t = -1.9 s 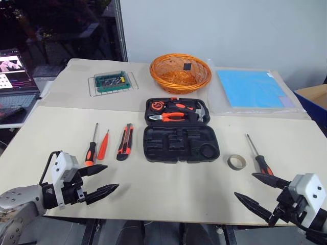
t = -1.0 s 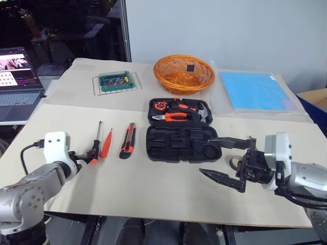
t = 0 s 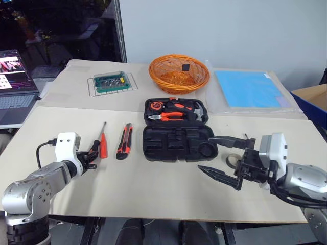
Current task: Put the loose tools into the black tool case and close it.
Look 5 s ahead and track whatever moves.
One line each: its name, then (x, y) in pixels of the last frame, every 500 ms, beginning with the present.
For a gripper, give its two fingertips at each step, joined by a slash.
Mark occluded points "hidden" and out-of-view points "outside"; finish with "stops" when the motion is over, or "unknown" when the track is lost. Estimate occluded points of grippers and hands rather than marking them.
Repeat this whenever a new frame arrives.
black and orange screwdriver: (97, 144) (137, 113) (168, 128) (172, 129) (172, 128) (171, 129) (171, 130) stops
black and orange screwdriver: (258, 159) (267, 162) (264, 161) (264, 161) (265, 161) (264, 162) (262, 162) (260, 160) (252, 146) (207, 137) (191, 135)
orange voltage tester pen: (103, 145) (111, 142) hidden hidden (109, 143) hidden hidden hidden (104, 146) stops
orange and black utility knife: (125, 142) (132, 140) (129, 140) (129, 140) (130, 140) hidden hidden hidden hidden (127, 142) (128, 142)
roll of tape: (235, 161) (242, 165) (240, 164) (241, 163) (241, 164) (240, 164) (239, 164) (237, 163) (236, 161) (237, 162) (238, 162)
black tool case: (179, 131) (186, 132) (184, 131) (183, 130) (183, 129) (183, 130) (182, 131) stops
left gripper: (94, 152)/(98, 153) (128, 117)/(132, 124) (160, 127)/(162, 132) (166, 117)/(168, 121) (168, 109)/(169, 115) (170, 120)/(173, 131) (172, 131)/(176, 148) (174, 141)/(178, 165) (170, 138)/(176, 160) (145, 144)/(154, 163) (129, 148)/(138, 167)
right gripper: (208, 139)/(197, 165) (222, 137)/(206, 159) (238, 143)/(218, 164) (240, 144)/(219, 165) (241, 144)/(221, 164) (249, 152)/(234, 164) (257, 159)/(247, 165) (263, 162)/(256, 164) (259, 150)/(253, 153) (212, 138)/(209, 143) (197, 133)/(196, 139)

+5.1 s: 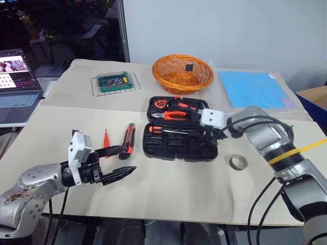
black and orange screwdriver: (191, 134) (190, 136) (189, 139) (189, 140) (189, 140) (189, 140) (191, 141) stops
orange voltage tester pen: (106, 144) (107, 144) (106, 145) (106, 145) (106, 145) (107, 144) (110, 141) (113, 141) (113, 141) (122, 136) (167, 126)
left gripper: (127, 148)/(136, 167) (128, 146)/(137, 165) (130, 144)/(140, 164) (119, 142)/(132, 159) (106, 141)/(117, 148) (105, 143)/(111, 142) (124, 132)/(129, 134) (141, 126)/(146, 127) (111, 143)/(119, 139) (117, 138)/(122, 141) (156, 124)/(158, 131)
right gripper: (197, 133)/(196, 139) (196, 134)/(196, 140) (191, 127)/(191, 132) (185, 134)/(185, 137) (190, 134)/(186, 145) (194, 129)/(186, 155) (204, 140)/(195, 170) (216, 144)/(203, 173) (209, 138)/(197, 168) (213, 140)/(200, 169) (226, 145)/(210, 170)

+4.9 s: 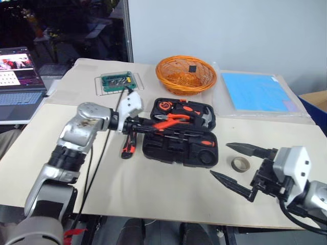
orange voltage tester pen: (167, 124) (167, 132) (167, 140) stops
left gripper: (156, 122)/(158, 130) (157, 129)/(159, 136) (158, 135)/(160, 142) (163, 134)/(165, 139) (170, 131)/(171, 134) (166, 138)/(168, 140) (167, 136)/(169, 138) (170, 133)/(171, 135) (166, 132)/(167, 134) (164, 139)/(166, 141) (164, 130)/(166, 132)
right gripper: (225, 144)/(209, 170) (230, 145)/(212, 170) (234, 146)/(214, 170) (236, 138)/(219, 162) (239, 127)/(227, 152) (236, 127)/(226, 153) (236, 130)/(225, 155) (235, 130)/(223, 155) (232, 131)/(221, 156) (229, 131)/(219, 157) (229, 132)/(218, 157)

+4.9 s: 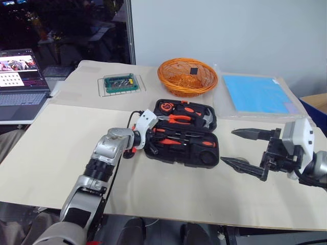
orange and black utility knife: (132, 141) (128, 142) (130, 142) (140, 129) (163, 137) (172, 150) (170, 153) stops
left gripper: (166, 135)/(167, 137) (158, 111)/(160, 113) (138, 135)/(145, 137) (137, 130)/(144, 136) (155, 136)/(160, 144) (161, 146)/(165, 155) (166, 138)/(168, 144) (170, 143)/(172, 146) (180, 143)/(182, 146) (186, 138)/(187, 148) (183, 144)/(182, 163)
right gripper: (231, 132)/(220, 157) (223, 130)/(213, 156) (220, 129)/(211, 156) (221, 130)/(212, 157) (239, 133)/(229, 161) (253, 135)/(242, 164) (251, 135)/(240, 164) (248, 140)/(236, 168) (257, 147)/(241, 170) (255, 154)/(241, 171) (247, 162)/(240, 170)

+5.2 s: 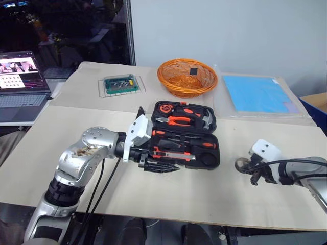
black and orange screwdriver: (172, 134) (168, 134) (170, 134) (171, 134) (171, 134) (171, 134) (170, 134) (168, 140) (165, 158) (164, 162) (163, 151)
black and orange screwdriver: (194, 143) (191, 142) (192, 142) (193, 142) (194, 142) (194, 142) (193, 142) (192, 149) (192, 170) (193, 171) (190, 160)
orange voltage tester pen: (167, 143) (163, 143) (166, 143) (166, 143) (167, 143) (166, 143) (166, 143) (163, 150) (159, 170) (160, 174) (159, 163)
orange and black utility knife: (172, 155) (168, 154) (170, 154) (171, 154) (172, 154) (171, 154) (170, 155) (168, 162) (164, 186) (166, 189) (165, 178)
roll of tape: (243, 165) (227, 149) (205, 157) (206, 157) (208, 158) (208, 158) (208, 159) (207, 167) (207, 191) (209, 193) (206, 180)
black tool case: (183, 135) (179, 135) (181, 135) (182, 135) (182, 135) (182, 134) (182, 135) (180, 140) (178, 160) (178, 162) (177, 149)
left gripper: (181, 146)/(180, 168) (171, 142)/(172, 165) (161, 148)/(164, 169) (159, 146)/(164, 167) (158, 143)/(164, 162) (142, 111)/(153, 116) (155, 112)/(156, 115) (152, 120)/(153, 123) (149, 135)/(149, 138) (149, 136)/(151, 140) (148, 123)/(152, 127)
right gripper: (243, 165)/(240, 170) (226, 152)/(223, 155) (205, 160)/(202, 164) (206, 159)/(204, 164) (206, 157)/(207, 164) (214, 117)/(208, 131) (208, 116)/(207, 119) (210, 122)/(210, 125) (214, 139)/(213, 143) (211, 141)/(210, 144) (210, 130)/(209, 133)

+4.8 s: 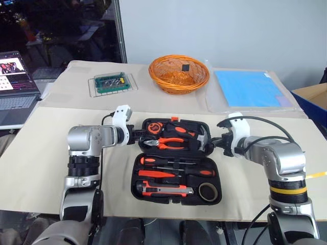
black and orange screwdriver: (162, 161) (164, 137) (161, 136) hidden hidden hidden hidden hidden hidden hidden hidden
black and orange screwdriver: (191, 171) (189, 144) (185, 148) hidden hidden hidden hidden hidden hidden hidden hidden
orange voltage tester pen: (158, 174) (160, 147) (155, 145) hidden hidden hidden hidden hidden hidden hidden hidden
orange and black utility knife: (164, 189) (165, 160) (158, 157) hidden hidden hidden hidden hidden hidden hidden hidden
roll of tape: (208, 192) (204, 162) (195, 166) hidden hidden hidden hidden hidden hidden hidden hidden
black tool case: (176, 162) (177, 129) (173, 138) (167, 149) (167, 138) (169, 125) stops
left gripper: (151, 134)/(156, 138) (144, 106)/(146, 109) (138, 114)/(145, 124) (118, 143)/(119, 158) (126, 141)/(128, 160) (144, 128)/(149, 150) (153, 132)/(157, 150) stops
right gripper: (209, 140)/(208, 144) (212, 114)/(211, 118) (214, 134)/(213, 137) (203, 171)/(202, 174) (197, 156)/(195, 159) (196, 133)/(193, 137) (173, 131)/(172, 134) (174, 144)/(173, 146) (177, 139)/(176, 142) (178, 142)/(177, 145) (173, 146)/(171, 148)

